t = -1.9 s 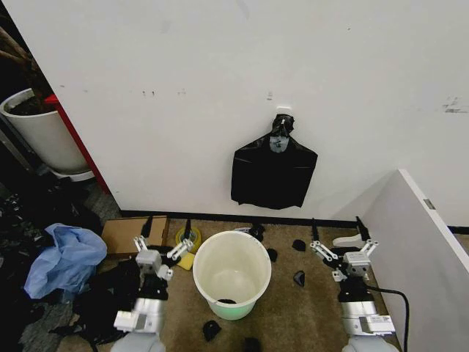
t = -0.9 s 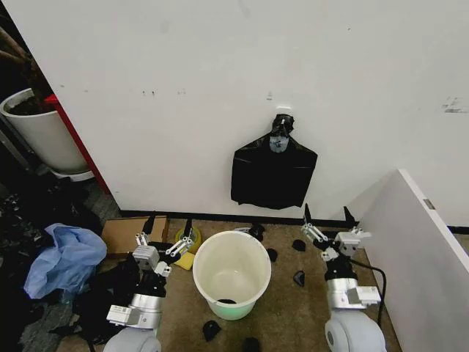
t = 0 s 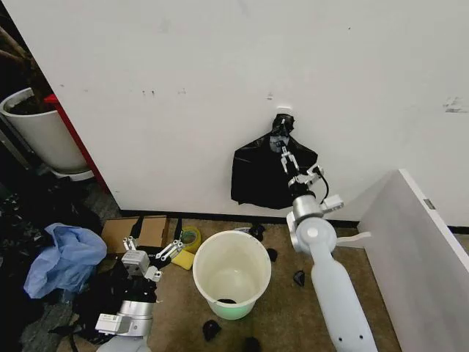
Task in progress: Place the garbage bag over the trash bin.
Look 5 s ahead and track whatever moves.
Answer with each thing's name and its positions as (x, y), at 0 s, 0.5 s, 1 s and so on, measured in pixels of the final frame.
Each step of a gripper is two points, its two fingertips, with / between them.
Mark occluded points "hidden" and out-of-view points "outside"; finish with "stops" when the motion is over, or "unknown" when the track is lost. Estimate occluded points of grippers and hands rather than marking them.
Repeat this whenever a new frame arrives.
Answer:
black garbage bag: (273, 169) (272, 169) (272, 168) (273, 170) (274, 172) (274, 175) (271, 181) (269, 182) (275, 181) (277, 180) (278, 184)
robot's right gripper: (289, 157)/(283, 142) (281, 148)/(275, 133) (279, 139)/(276, 133) (279, 142)/(279, 142) (276, 183)/(276, 183) (274, 216)/(274, 216) (259, 247)/(259, 247) (263, 251)/(263, 251) (293, 218)/(277, 225) (315, 218)/(284, 223) (325, 246)/(294, 250)

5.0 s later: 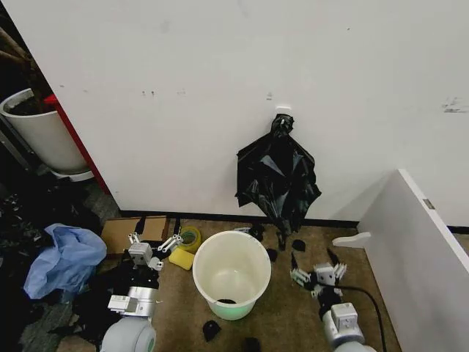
black garbage bag: (278, 184) (271, 184) (272, 183) (273, 184) (272, 185) (269, 185) (265, 183) (262, 181) (259, 180) (255, 183) (252, 204)
robot's left gripper: (147, 216)/(178, 217) (147, 217)/(179, 218) (146, 218)/(177, 219) (144, 220)/(176, 221) (145, 218)/(178, 219) (165, 192)/(195, 204) (221, 169)/(240, 192) (234, 173)/(247, 192) (242, 177)/(247, 185) (231, 176)/(231, 176) (212, 203)/(212, 203)
robot's right gripper: (325, 246)/(294, 250) (324, 216)/(292, 225) (299, 194)/(274, 208) (300, 197)/(289, 204) (297, 202)/(297, 202) (277, 193)/(276, 193) (274, 192)/(274, 192) (270, 191)/(270, 191) (268, 190)/(268, 190) (275, 193)/(275, 193) (287, 238)/(287, 238)

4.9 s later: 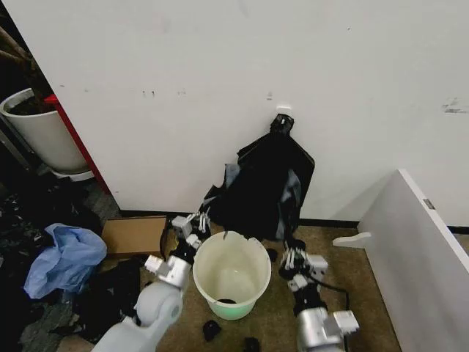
black garbage bag: (254, 200) (246, 219) (239, 238) (237, 249) (240, 250) (240, 252) (240, 255) (237, 260) (235, 265) (232, 272) (231, 273)
robot's left gripper: (210, 199)/(211, 199) (207, 198)/(207, 198) (207, 215)/(207, 215) (215, 230)/(215, 230) (229, 243)/(229, 243) (221, 246)/(221, 246) (203, 248)/(204, 248) (198, 261)/(198, 261) (188, 268)/(188, 268) (185, 283)/(185, 283) (189, 287)/(189, 287)
robot's right gripper: (286, 232)/(285, 232) (282, 227)/(282, 227) (263, 240)/(263, 240) (256, 236)/(256, 236) (258, 252)/(257, 252) (253, 253)/(253, 253) (268, 249)/(268, 249) (263, 265)/(263, 265) (275, 282)/(275, 282) (278, 307)/(277, 307) (274, 304)/(274, 304)

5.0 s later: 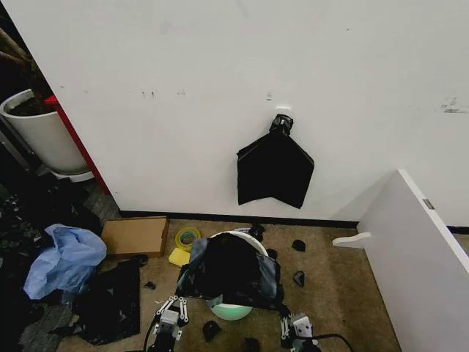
black garbage bag: (231, 273) (230, 276) (231, 279) (231, 287) (230, 291) (231, 291) (232, 291) (233, 290) (231, 294) stops
robot's left gripper: (189, 287)/(189, 287) (190, 296)/(190, 296) (191, 299)/(191, 299) (192, 303)/(192, 303) (185, 299)/(185, 299) (195, 298)/(202, 303) (191, 294)/(209, 314) (183, 286)/(199, 317) (132, 241)/(151, 270) (134, 244)/(155, 271) (134, 247)/(157, 273)
robot's right gripper: (274, 304)/(274, 304) (272, 303)/(272, 303) (284, 302)/(284, 302) (282, 308)/(282, 308) (277, 302)/(277, 302) (281, 303)/(275, 309) (291, 305)/(268, 318) (291, 299)/(264, 319) (282, 241)/(256, 258) (257, 216)/(240, 228) (254, 229)/(242, 244)

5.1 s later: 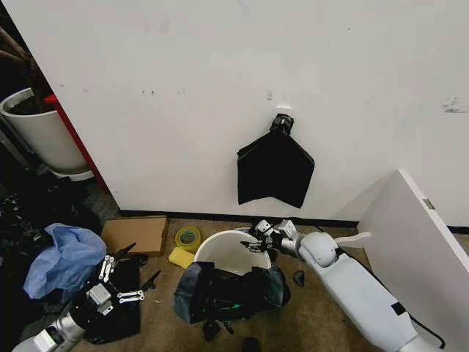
black garbage bag: (231, 294) (233, 293) (225, 297) (239, 264) (230, 274) (235, 276) (235, 276) (237, 275) stops
white and green trash bin: (232, 274) (235, 274) (238, 274) (260, 262) (254, 271) (259, 273) stops
robot's left gripper: (134, 247)/(157, 273) (130, 246)/(155, 271) (133, 246)/(158, 270) (141, 242)/(166, 267) (138, 241)/(162, 265) (141, 243)/(165, 267) (143, 245)/(168, 268) (169, 249)/(193, 272) (177, 240)/(202, 255) (210, 260)/(234, 265) (205, 262)/(230, 264)
robot's right gripper: (253, 230)/(242, 243) (249, 241)/(246, 245) (265, 252)/(264, 252) (292, 262)/(292, 262) (290, 268)/(284, 264) (281, 243)/(258, 242) (257, 255)/(234, 261) (257, 258)/(249, 259) (263, 257)/(263, 257) (258, 255)/(258, 255) (248, 259)/(248, 259)

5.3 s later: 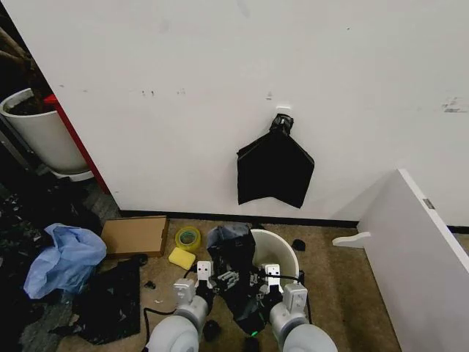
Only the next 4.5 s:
black garbage bag: (238, 276) (240, 276) (240, 274) (238, 270) (239, 262) (236, 249) (230, 235) (223, 221) (226, 210) (230, 211)
white and green trash bin: (259, 273) (259, 273) (259, 273) (253, 275) (250, 278) (242, 267) (231, 246) (220, 225) (222, 213) (225, 213)
robot's left gripper: (213, 265)/(238, 265) (219, 267)/(244, 267) (219, 272)/(239, 271) (220, 274)/(225, 273) (214, 272)/(215, 272) (217, 259)/(217, 259) (197, 231)/(198, 231) (183, 212)/(184, 212) (189, 212)/(189, 212) (191, 212)/(192, 212)
robot's right gripper: (248, 266)/(248, 266) (255, 263)/(255, 263) (258, 262)/(258, 262) (261, 260)/(261, 260) (264, 237)/(264, 237) (286, 227)/(286, 227) (291, 234)/(291, 234) (274, 245)/(268, 244) (308, 255)/(284, 251) (292, 245)/(260, 246)

